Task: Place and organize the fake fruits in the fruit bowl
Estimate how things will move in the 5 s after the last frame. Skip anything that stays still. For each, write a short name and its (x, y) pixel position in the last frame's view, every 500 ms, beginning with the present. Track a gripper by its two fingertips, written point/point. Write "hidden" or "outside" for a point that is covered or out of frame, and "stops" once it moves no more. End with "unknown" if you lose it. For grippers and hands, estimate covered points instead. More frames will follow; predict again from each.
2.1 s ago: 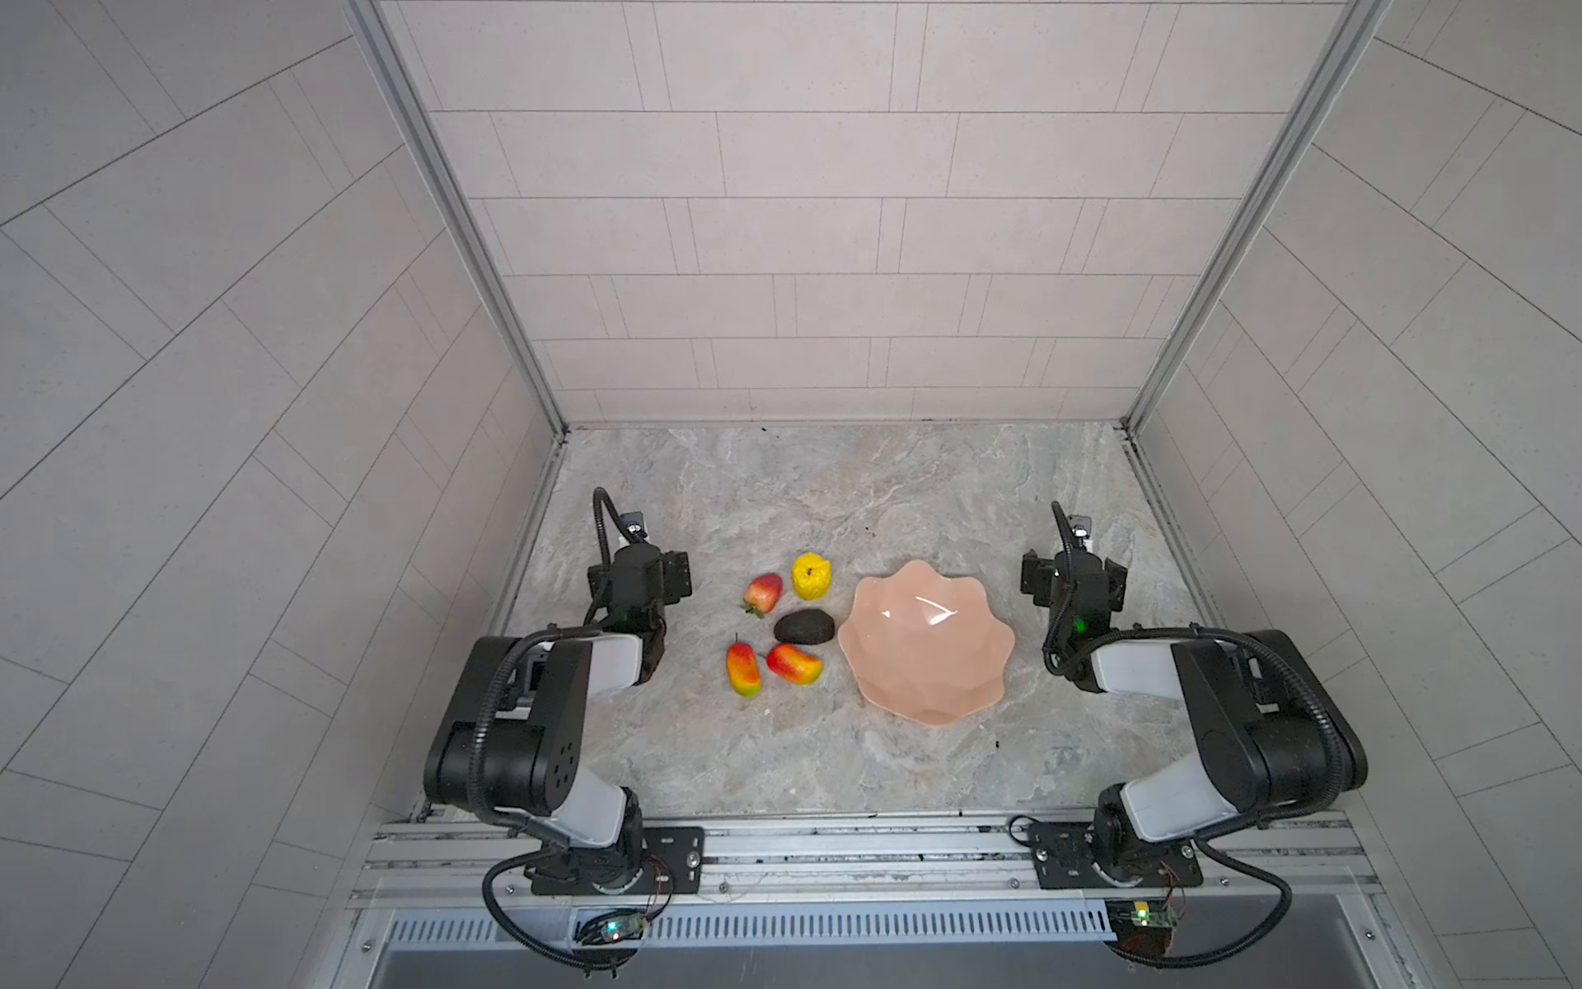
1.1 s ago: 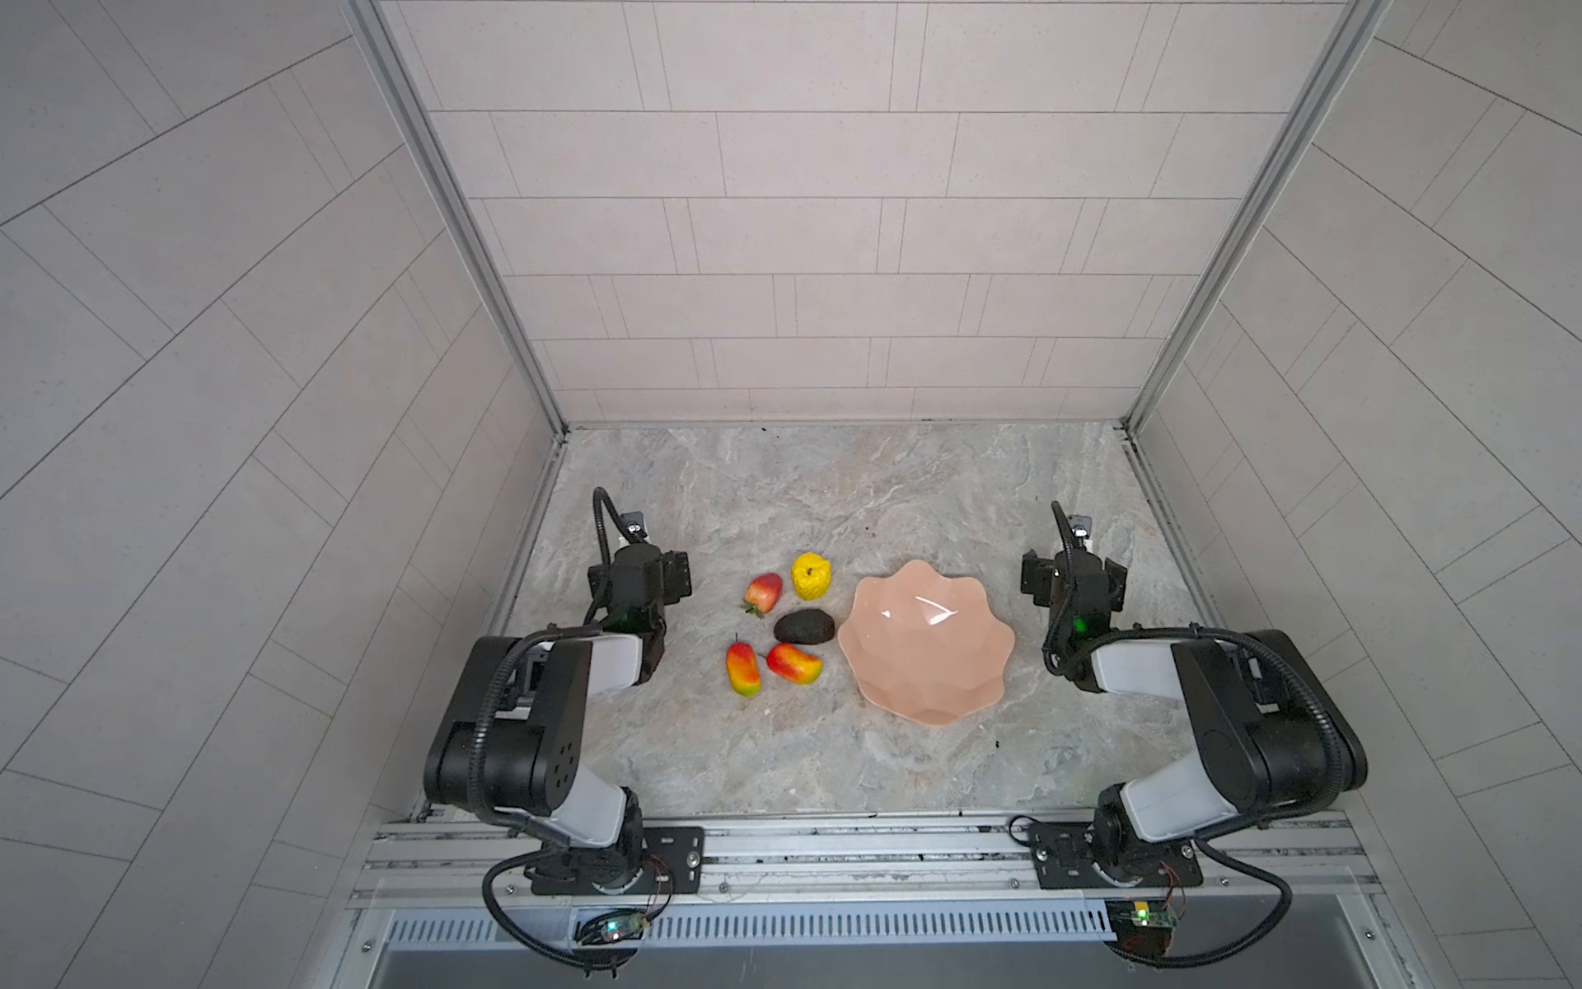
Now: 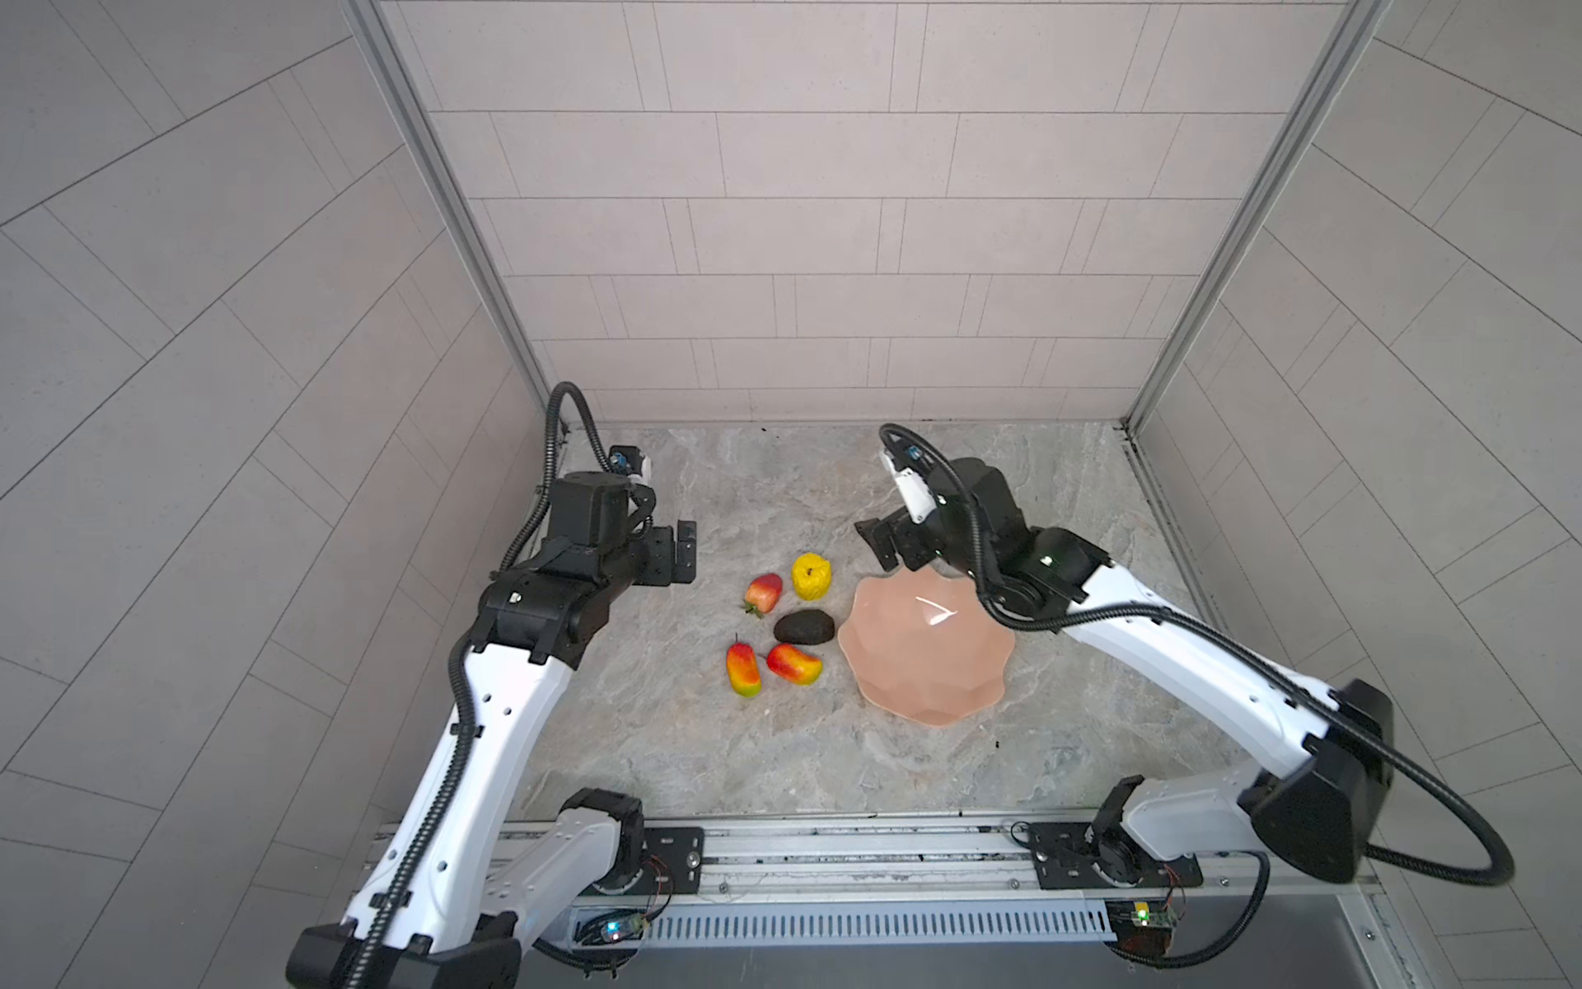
yellow apple: (811, 576) (811, 576) (811, 576) (811, 576) hidden (925, 621) hidden hidden (927, 641) stops
left gripper: (648, 534)/(687, 529) (655, 584)/(695, 579) (654, 587)/(693, 582) (650, 586)/(689, 581) (645, 581)/(684, 576) (643, 581)/(682, 576) (638, 582)/(678, 577) (635, 584)/(675, 580) (630, 589)/(670, 584) stops
right gripper: (863, 527)/(910, 514) (779, 569)/(818, 539) (786, 583)/(826, 555) (794, 586)/(831, 560) (817, 588)/(852, 563) (912, 638)/(944, 611) (906, 652)/(940, 627) (903, 650)/(942, 623) (863, 624)/(900, 592) (794, 608)/(819, 572) (754, 618)/(776, 578)

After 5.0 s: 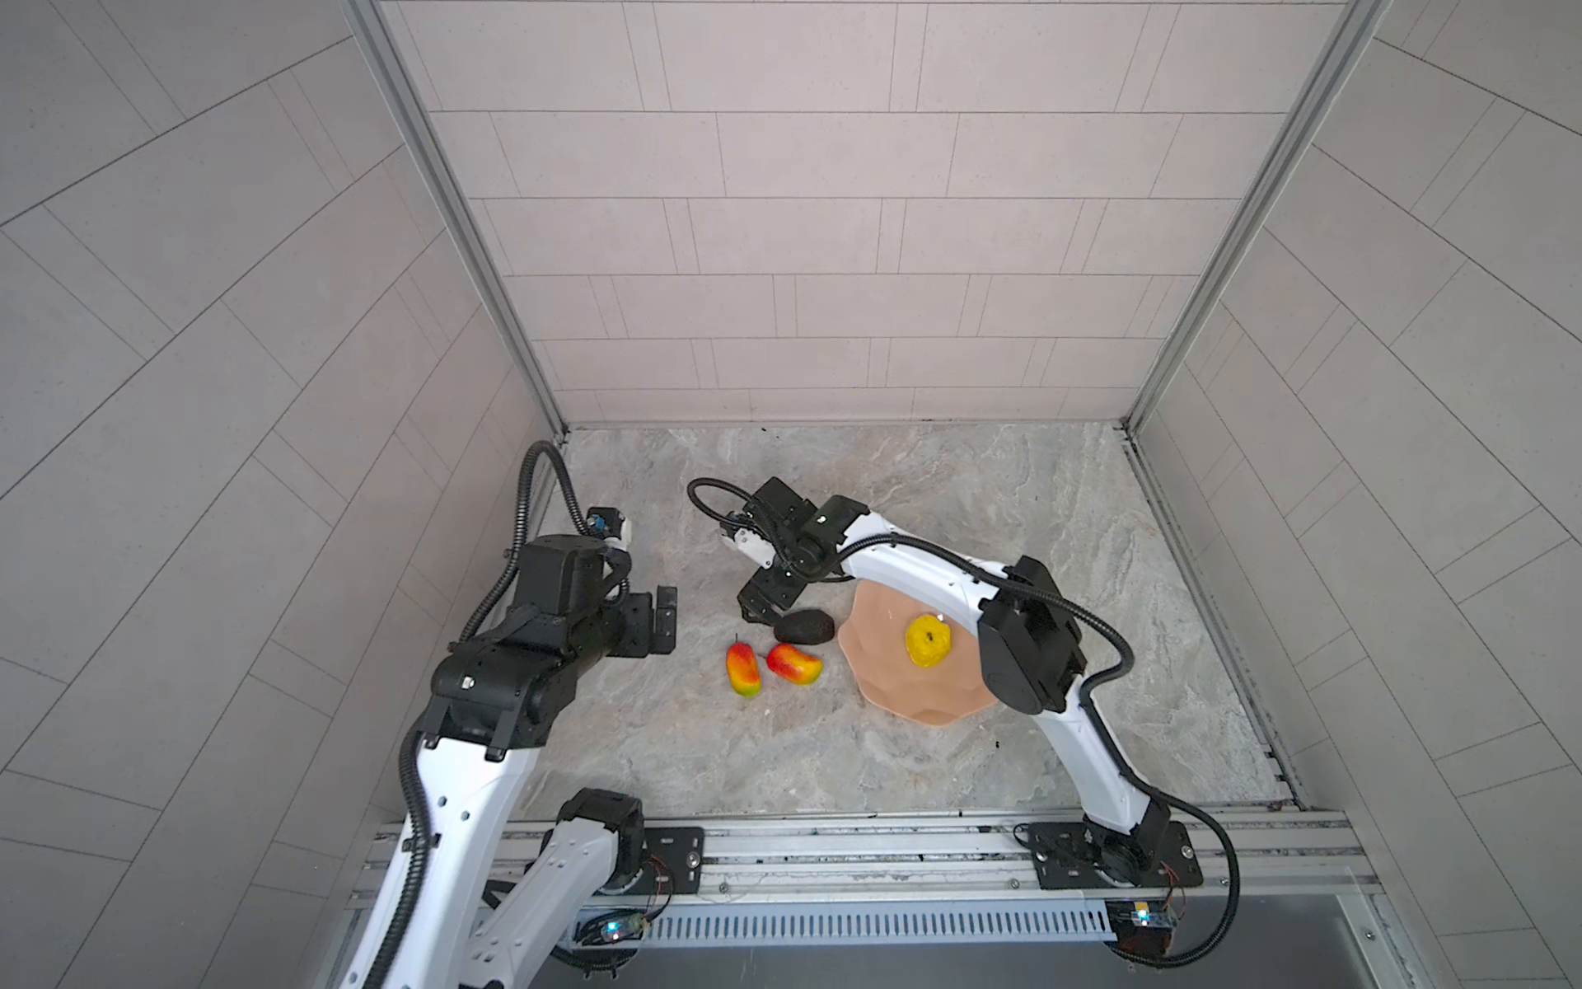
red strawberry: hidden hidden hidden (770, 588) (820, 577) (816, 541) (797, 492) hidden (798, 487) (798, 487) (842, 511)
right gripper: (754, 618)/(776, 579) (754, 618)/(776, 576) (760, 612)/(772, 575) (769, 606)/(782, 572) (851, 604)/(865, 579) (866, 597)/(886, 572) (795, 538)/(827, 507) (772, 507)/(818, 480) (775, 494)/(819, 476) (782, 491)/(818, 479) (834, 524)/(864, 502)

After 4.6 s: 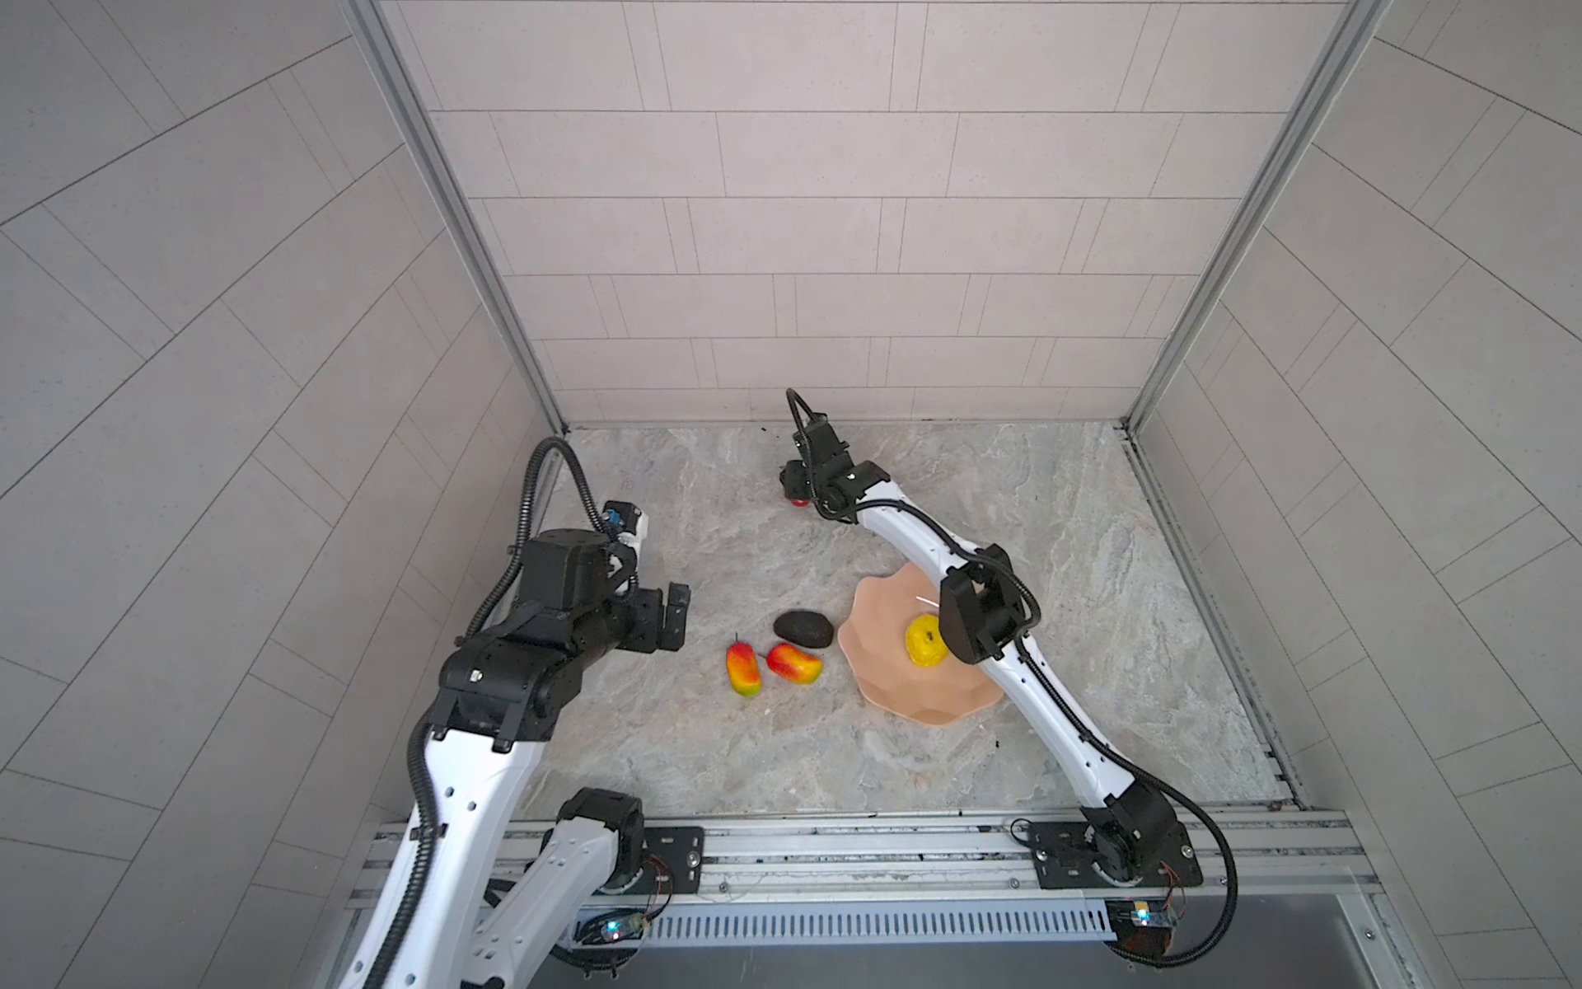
red strawberry: (798, 487) (858, 519) (894, 584) (899, 643) (904, 657) (913, 669) stops
dark avocado: (803, 628) (803, 628) (803, 628) (803, 628) (803, 628) (803, 628) (803, 628) (803, 628) (804, 628) (829, 600) (936, 595)
right gripper: (784, 492)/(818, 480) (853, 536)/(881, 510) (892, 606)/(917, 574) (893, 664)/(918, 631) (885, 666)/(921, 633) (858, 666)/(895, 628) (809, 656)/(838, 617) (789, 644)/(814, 610) (798, 644)/(816, 613) (821, 614)/(840, 584) (923, 605)/(951, 584)

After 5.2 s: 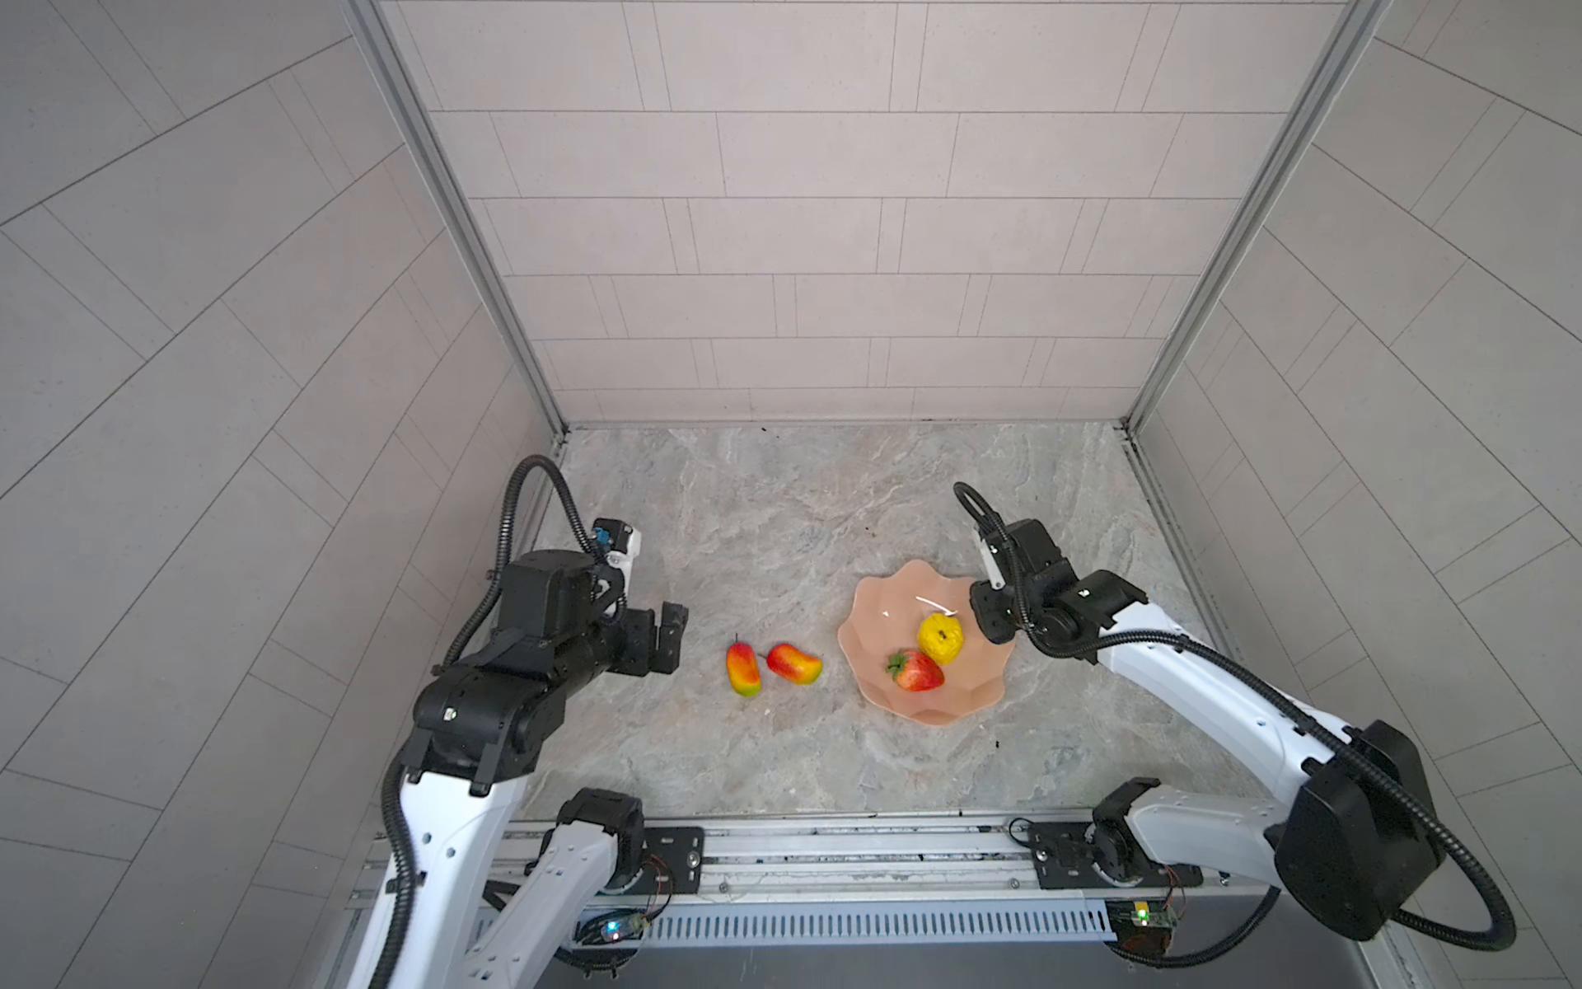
yellow apple: (939, 638) (939, 638) (906, 631) (890, 628) (890, 628) (890, 628) (890, 628) (890, 628) (890, 628) (890, 628) hidden
dark avocado: (991, 611) (980, 619) (943, 627) hidden (927, 630) (927, 630) (927, 630) (927, 630) (927, 630) (927, 630) hidden
red-yellow mango: (794, 663) (794, 663) (794, 663) (794, 663) (794, 663) (798, 660) (841, 621) (959, 609) (964, 627) (962, 633) hidden
right gripper: (976, 618)/(1009, 603) (966, 627)/(998, 612) (949, 609)/(993, 591) (843, 647)/(874, 613) (791, 673)/(811, 640) (790, 675)/(808, 645) (837, 639)/(857, 612) (950, 625)/(980, 605) (934, 635)/(967, 615) (869, 634)/(905, 605) (784, 664)/(815, 630)

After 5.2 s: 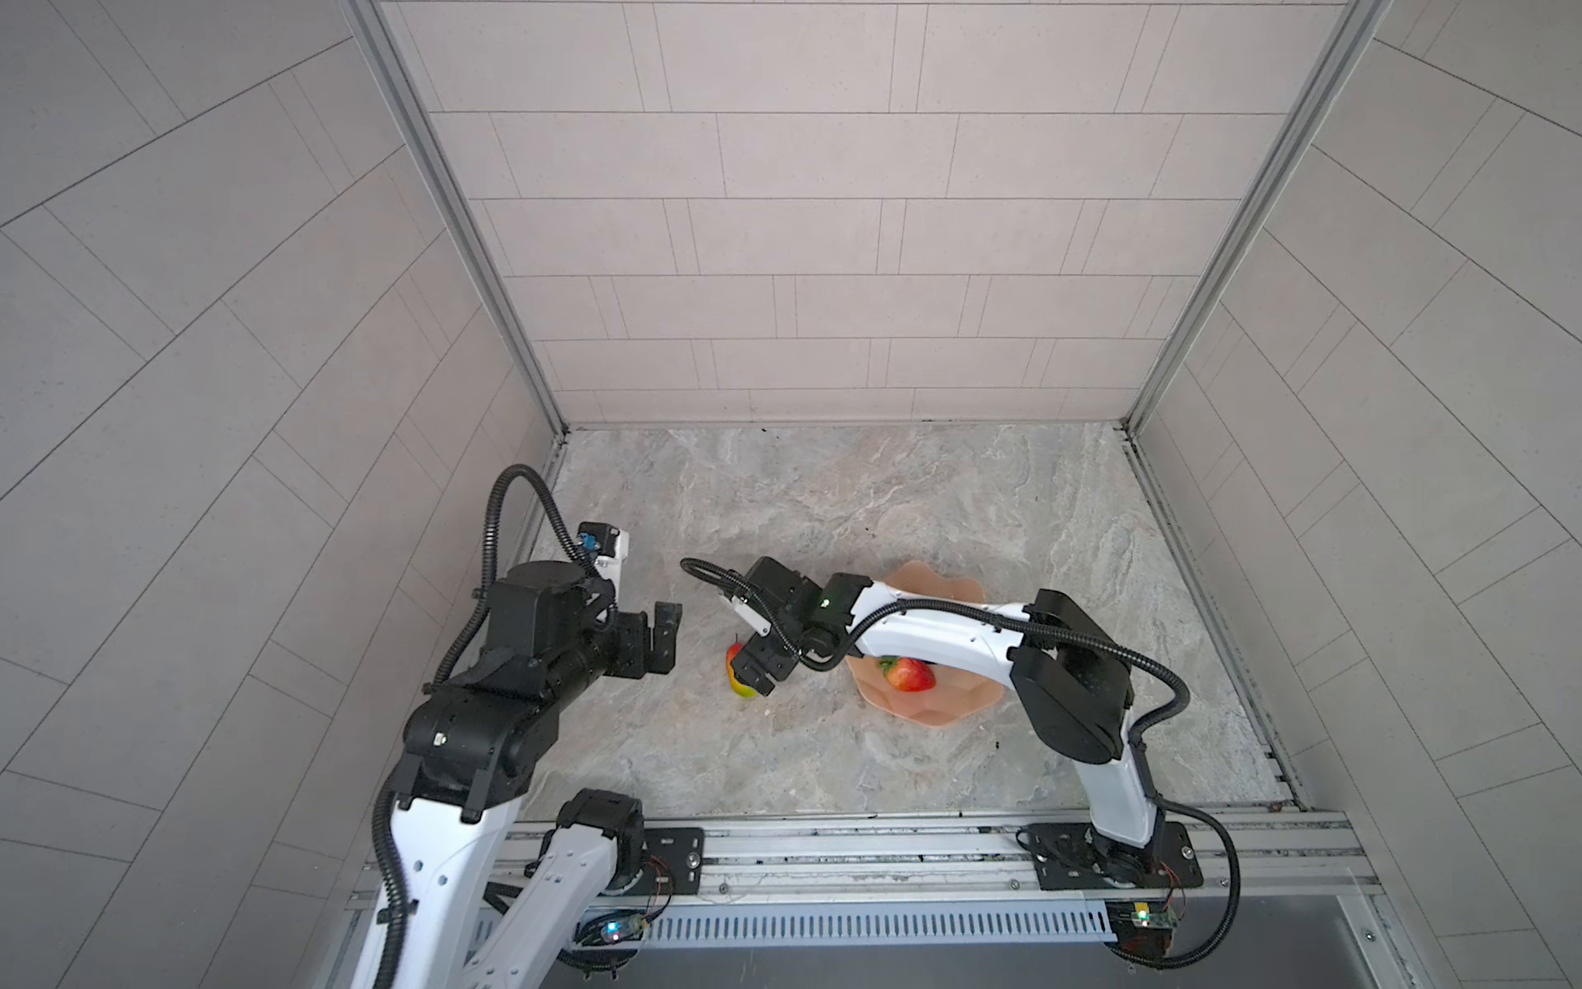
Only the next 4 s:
red-yellow mango: (742, 668) (756, 665) (840, 650) (949, 628) hidden (959, 673) stops
left gripper: (628, 616)/(667, 608) (629, 615)/(668, 607) (635, 607)/(675, 600) (645, 593)/(685, 588) (646, 583)/(685, 577) (618, 593)/(674, 583) (593, 604)/(669, 590) (604, 580)/(676, 567) (608, 571)/(680, 559)
right gripper: (744, 685)/(771, 650) (742, 678)/(772, 655) (825, 664)/(854, 639) (940, 658)/(973, 638) (936, 673)/(978, 653) (972, 631)/(1034, 623) (1027, 583)/(1104, 591) (1027, 568)/(1101, 578) (1026, 564)/(1100, 574)

